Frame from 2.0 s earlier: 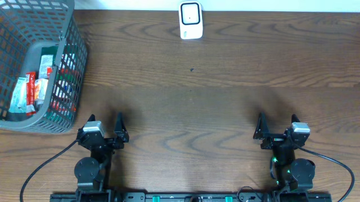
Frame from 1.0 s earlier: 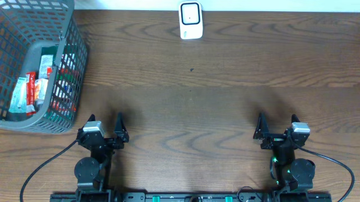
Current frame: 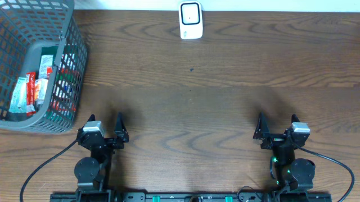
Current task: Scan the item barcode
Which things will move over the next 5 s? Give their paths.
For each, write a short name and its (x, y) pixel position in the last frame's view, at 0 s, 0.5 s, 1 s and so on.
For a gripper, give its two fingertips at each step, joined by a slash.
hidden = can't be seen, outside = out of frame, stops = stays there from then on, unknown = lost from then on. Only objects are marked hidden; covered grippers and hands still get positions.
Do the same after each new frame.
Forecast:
robot's left gripper: (95, 116)/(119, 114) (95, 116)/(119, 114) (95, 116)/(119, 114) (96, 120)/(120, 117) (91, 126)/(118, 123) (77, 117)/(113, 109) (97, 99)/(103, 98) (58, 89)/(85, 77) outside/(26, 45) (13, 78)/(39, 62) (32, 92)/(56, 78)

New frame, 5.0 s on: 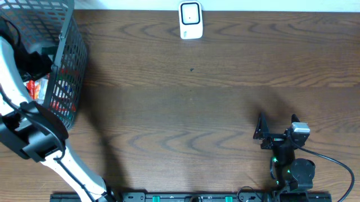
green-lidded jar: (63, 86) (63, 86) (63, 86) (65, 88) (64, 89) (62, 90) (61, 91) (61, 92) (61, 93) (59, 93) (53, 90)
robot's left gripper: (32, 92)/(56, 78) (46, 92)/(67, 79) (45, 92)/(68, 79) (51, 93)/(71, 84) (55, 96)/(73, 89) (51, 96)/(67, 86) (55, 100)/(71, 89) (55, 102)/(72, 91) (55, 106)/(73, 93) (55, 109)/(74, 95) (57, 106)/(70, 96)

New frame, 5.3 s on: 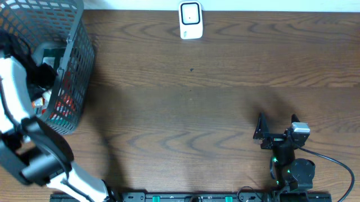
green-lidded jar: (49, 88) (30, 50) (99, 51) (183, 78) (202, 95) (208, 100) stops
robot's left gripper: (42, 94)/(57, 83) (1, 56)/(20, 42) (111, 52)/(129, 48) (179, 83)/(195, 82) (197, 99)/(211, 100) (202, 101)/(218, 103) (198, 100)/(219, 104) (199, 95)/(220, 100) (189, 87)/(212, 93) (137, 74)/(168, 78) (80, 83)/(118, 80)

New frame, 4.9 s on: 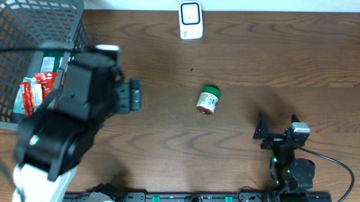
robot's left gripper: (94, 81)/(131, 82) (48, 93)/(86, 81) (50, 94)/(85, 83) (52, 94)/(87, 83) (52, 94)/(87, 83) (52, 94)/(87, 83) (52, 89)/(87, 78) (57, 74)/(91, 62) (47, 68)/(78, 55) outside/(17, 56) outside/(23, 69)

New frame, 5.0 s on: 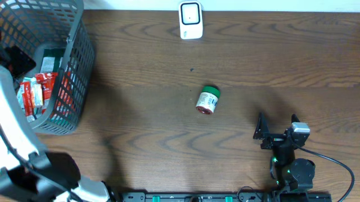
small orange and white pack: (37, 95) (37, 95) (37, 95) (38, 94) (22, 80) (55, 68) (123, 79) (156, 98) (161, 103) stops
robot's left gripper: outside/(23, 69) (20, 97)/(40, 83) (32, 101)/(48, 91) (38, 95)/(41, 93) (13, 77)/(16, 74) (38, 61)/(41, 58) (127, 76)/(131, 75) (156, 97)/(159, 97) (158, 102)/(162, 101) (159, 101)/(162, 100) (151, 93)/(166, 92)

